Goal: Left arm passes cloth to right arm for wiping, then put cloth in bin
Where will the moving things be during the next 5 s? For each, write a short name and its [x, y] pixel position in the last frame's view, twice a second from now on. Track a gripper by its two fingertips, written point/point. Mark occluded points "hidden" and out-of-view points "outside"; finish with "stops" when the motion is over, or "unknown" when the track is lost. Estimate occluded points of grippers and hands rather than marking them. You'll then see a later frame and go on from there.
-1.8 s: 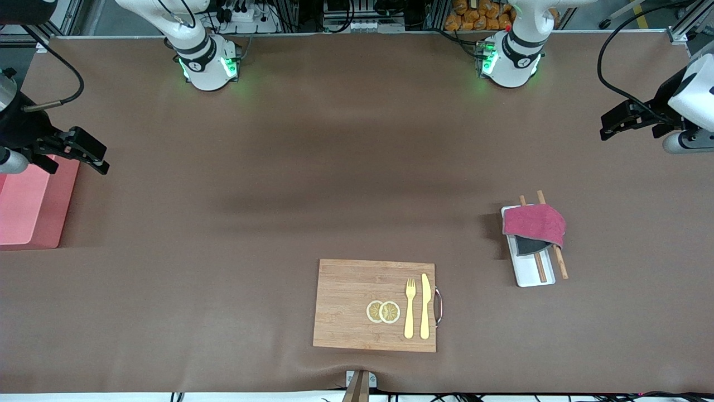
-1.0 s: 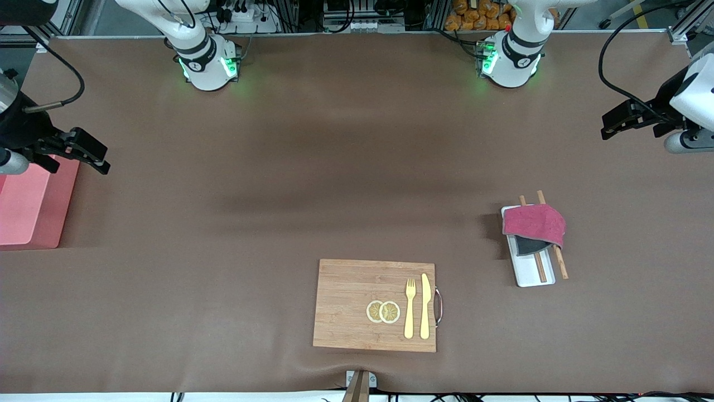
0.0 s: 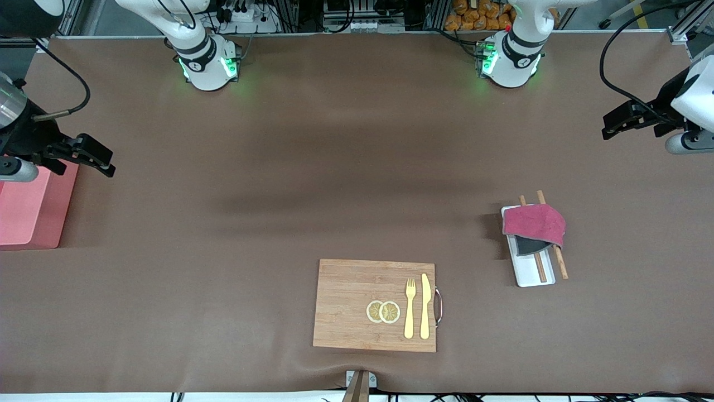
pink and grey cloth: [534, 227] [534, 227] [534, 227] [534, 227] [534, 227] [535, 227] [535, 227] [531, 228] [465, 216] [378, 203] [318, 202]
robot's left gripper: [605, 136]/[653, 133] [585, 169]/[629, 167] [549, 218]/[584, 214] [539, 230]/[565, 227] [550, 231]/[571, 227] [550, 230]/[564, 228] [552, 230]/[557, 230] [548, 232]/[549, 232] [481, 216]/[482, 215] [386, 195]/[387, 194] [326, 194]/[327, 193]
robot's right gripper: [65, 171]/[111, 173] [64, 172]/[109, 174] [65, 171]/[110, 173] [76, 170]/[118, 175] [84, 169]/[124, 179] [92, 170]/[131, 180] [105, 167]/[140, 180] [144, 155]/[166, 182] [207, 155]/[216, 193] [237, 171]/[242, 211] [269, 183]/[274, 221]

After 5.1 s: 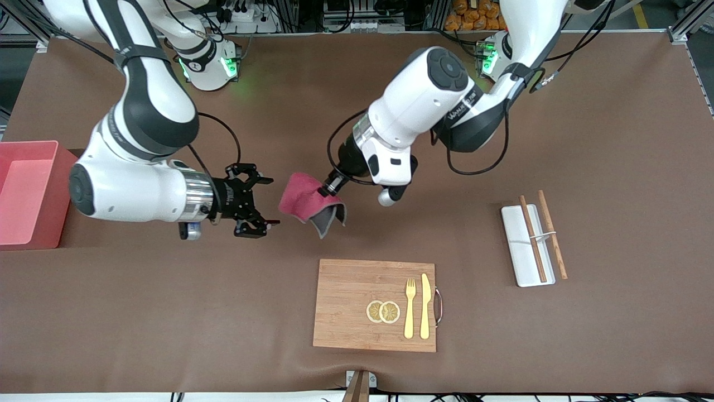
pink and grey cloth: [311, 202] [307, 199] [310, 200] [277, 204] [237, 209] [249, 219] [228, 228] [147, 232] [103, 230] [134, 239] [233, 234]
robot's left gripper: [321, 192]/[322, 191] [316, 189]/[317, 188] [316, 190]/[317, 189] [314, 196]/[321, 186] [368, 208]/[388, 181] [467, 209]/[498, 187] [551, 206]/[587, 192] [599, 196]/[637, 186] [611, 175]/[655, 168] [611, 151]/[658, 145] [608, 140]/[655, 134]
robot's right gripper: [272, 182]/[278, 221] [285, 182]/[291, 214] [302, 200]/[302, 201] [274, 207]/[274, 207] [212, 212]/[212, 212] [241, 223]/[241, 223] [227, 230]/[227, 231] [135, 236]/[135, 236] [69, 233]/[70, 233] [131, 246]/[132, 246] [234, 241]/[234, 242]

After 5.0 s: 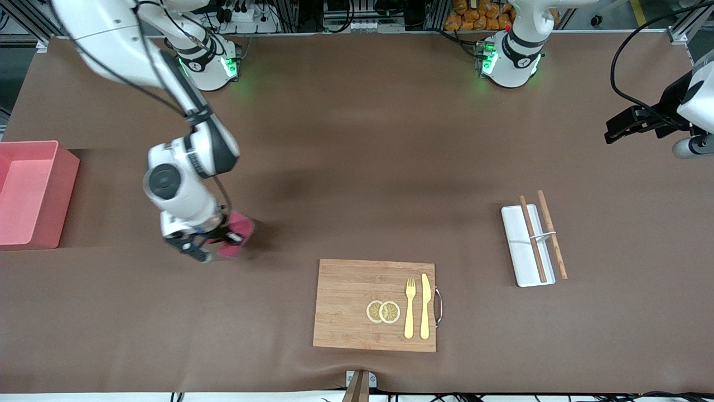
pink and grey cloth: [233, 233] [225, 242] [173, 244] [59, 227] [3, 200] [21, 213] stops
robot's left gripper: [608, 140]/[655, 134] [605, 139]/[652, 134] [601, 139]/[647, 134] [595, 133]/[642, 130] [594, 133]/[641, 130] [594, 133]/[641, 130] [593, 133]/[640, 130] [591, 132]/[639, 129] [597, 136]/[644, 132] stops
robot's right gripper: [232, 241]/[233, 242] [256, 239]/[257, 240] [169, 257]/[169, 258] [34, 233]/[35, 233] outside [20, 218]/[21, 218] [7, 222]/[26, 217] outside outside/[32, 223] [78, 214]/[118, 219] [75, 179]/[117, 185]

